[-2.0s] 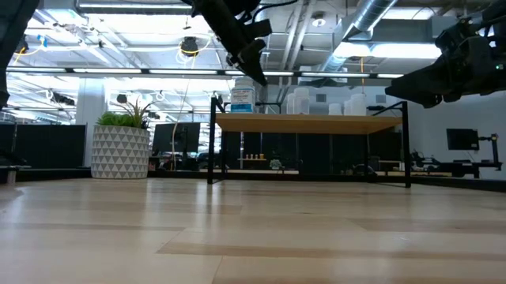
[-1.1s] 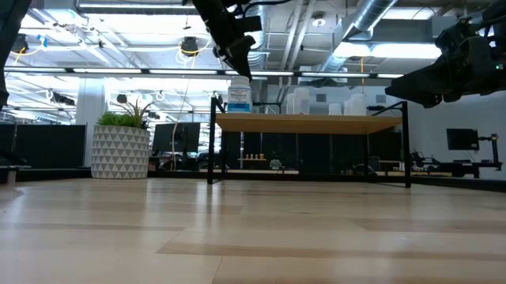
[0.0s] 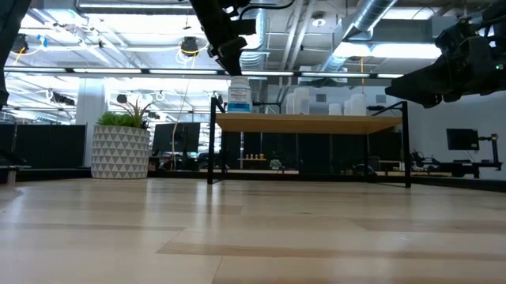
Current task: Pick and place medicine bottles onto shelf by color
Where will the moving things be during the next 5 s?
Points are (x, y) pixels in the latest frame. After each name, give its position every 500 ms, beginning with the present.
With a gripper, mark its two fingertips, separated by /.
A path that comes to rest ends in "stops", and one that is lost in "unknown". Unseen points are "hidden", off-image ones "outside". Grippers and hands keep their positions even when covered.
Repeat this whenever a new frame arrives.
robot's left gripper: (241, 83)/(241, 83) (234, 84)/(234, 84) (244, 82)/(244, 82) (239, 85)/(239, 85) (233, 86)/(233, 86) (228, 87)/(228, 87) (220, 97)/(220, 97) (224, 96)/(224, 96) (233, 102)/(233, 102) (235, 105)/(235, 105) (226, 107)/(226, 107)

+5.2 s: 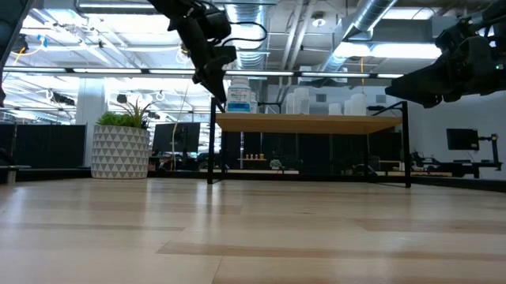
robot's left gripper: (224, 103)/(224, 103) (216, 103)/(216, 103) (222, 100)/(222, 100) (227, 98)/(227, 98) (231, 96)/(231, 96) (219, 84)/(219, 84) (229, 89)/(229, 89) (240, 95)/(240, 95) (238, 95)/(238, 95) (233, 76)/(233, 76) (183, 55)/(183, 55)

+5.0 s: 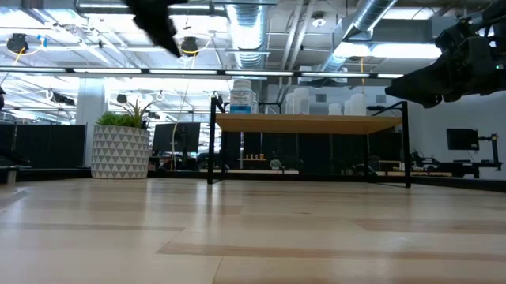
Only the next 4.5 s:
robot's left gripper: (183, 55)/(183, 55) (138, 62)/(138, 62) (133, 54)/(133, 54) (125, 73)/(125, 73) (127, 81)/(127, 81) stops

